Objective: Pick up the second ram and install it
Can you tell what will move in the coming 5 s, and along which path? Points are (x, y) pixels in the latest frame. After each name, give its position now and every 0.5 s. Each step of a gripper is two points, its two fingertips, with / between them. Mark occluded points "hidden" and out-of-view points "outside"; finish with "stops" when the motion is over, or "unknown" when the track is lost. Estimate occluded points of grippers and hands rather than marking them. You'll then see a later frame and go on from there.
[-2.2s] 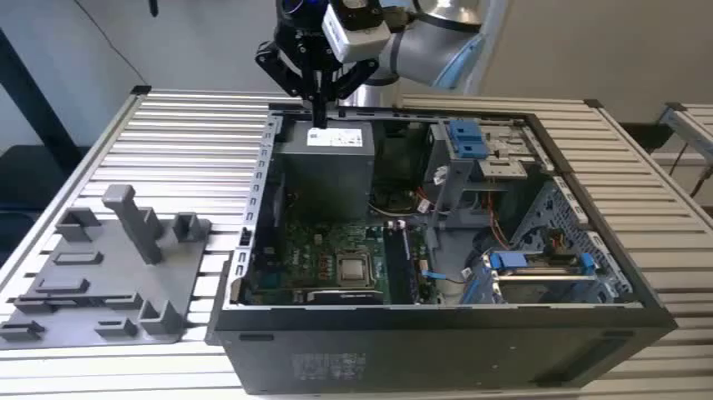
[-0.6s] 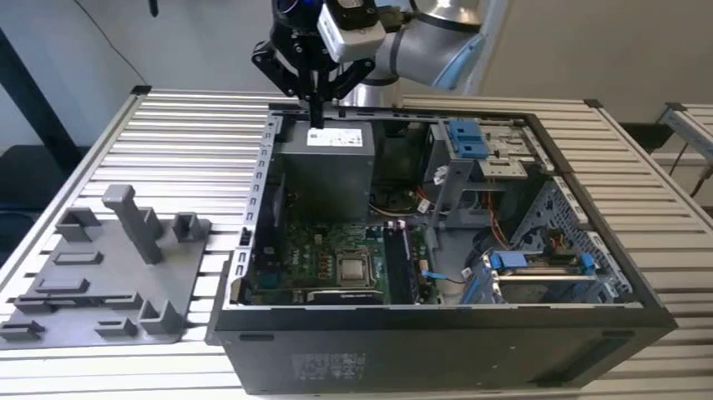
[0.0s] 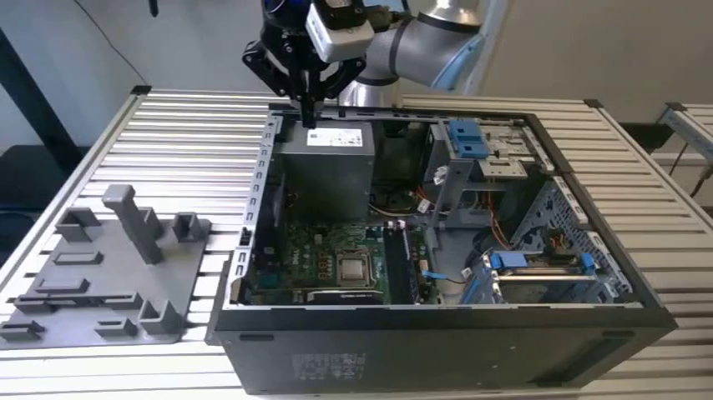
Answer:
black two-finger robot gripper: (306, 127)/(312, 127) (301, 127)/(306, 127) (293, 127)/(299, 127) (284, 127)/(290, 127) (274, 127)/(280, 127) (263, 127)/(268, 127) (251, 127)/(256, 127) (238, 127)/(244, 127) (226, 127)/(232, 127) (213, 127)/(218, 127) (199, 127)/(204, 127)

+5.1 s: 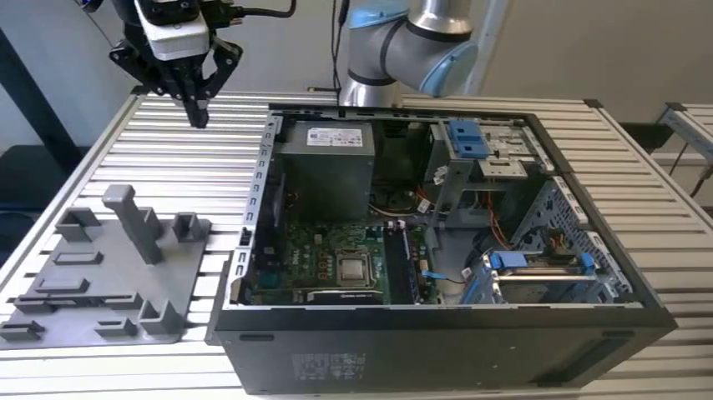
black two-finger robot gripper: (196, 127)/(202, 127) (180, 127)/(186, 127) (166, 127)/(171, 127) (153, 127)/(159, 127) (140, 127)/(146, 127) (131, 127)/(136, 127) (124, 127)/(129, 127) (123, 127)/(128, 127) (123, 127)/(128, 127) (118, 133)/(124, 133) (108, 139)/(114, 139)

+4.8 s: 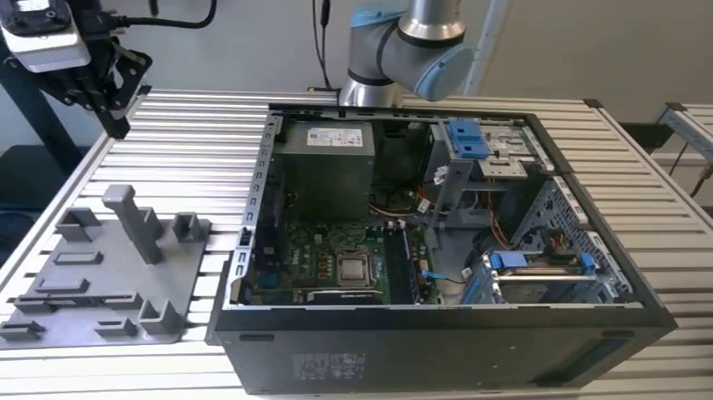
black two-finger robot gripper: (116, 137)/(121, 137) (96, 142)/(102, 142) (75, 146)/(81, 146) (56, 150)/(61, 150) (38, 152)/(44, 152) (33, 154)/(39, 154) (32, 159)/(38, 159) (31, 163)/(37, 163) (30, 166)/(36, 166) stops

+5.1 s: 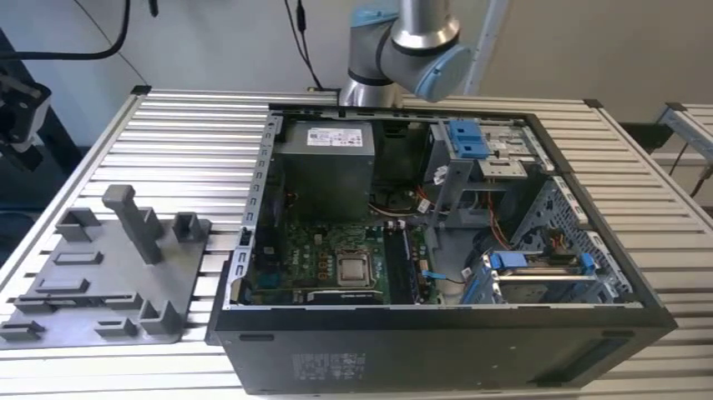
black two-finger robot gripper: (29, 169)/(35, 169) (29, 170)/(34, 170) (28, 174)/(33, 174) (29, 177)/(35, 177) (30, 181)/(35, 181) stops

